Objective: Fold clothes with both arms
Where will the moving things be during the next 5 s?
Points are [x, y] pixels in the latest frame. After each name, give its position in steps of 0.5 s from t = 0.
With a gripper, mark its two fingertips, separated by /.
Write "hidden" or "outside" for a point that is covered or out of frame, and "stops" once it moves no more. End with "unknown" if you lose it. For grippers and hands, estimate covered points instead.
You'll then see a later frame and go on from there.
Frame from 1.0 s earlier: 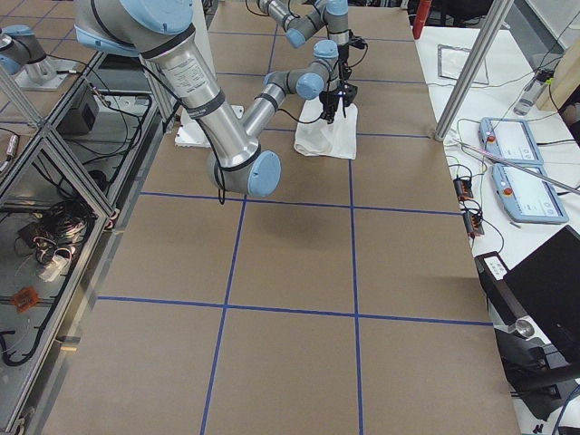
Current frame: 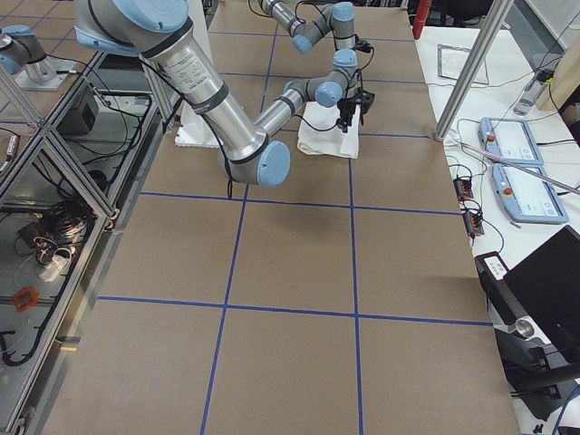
robot's left gripper: [347, 92]/[350, 93] [348, 83]/[360, 88] [350, 71]/[360, 76] [350, 65]/[359, 71] [350, 65]/[359, 71] [352, 62]/[361, 67] [347, 34]/[351, 39] outside/[346, 10] outside outside outside
robot's right gripper: [348, 127]/[345, 132] [354, 116]/[345, 131] [342, 112]/[337, 127] [341, 122]/[341, 136] [353, 137]/[356, 150] [364, 140]/[367, 153] [389, 140]/[392, 157] [395, 180]/[404, 202] [385, 230]/[397, 256] [364, 267]/[372, 297] [344, 272]/[345, 305]

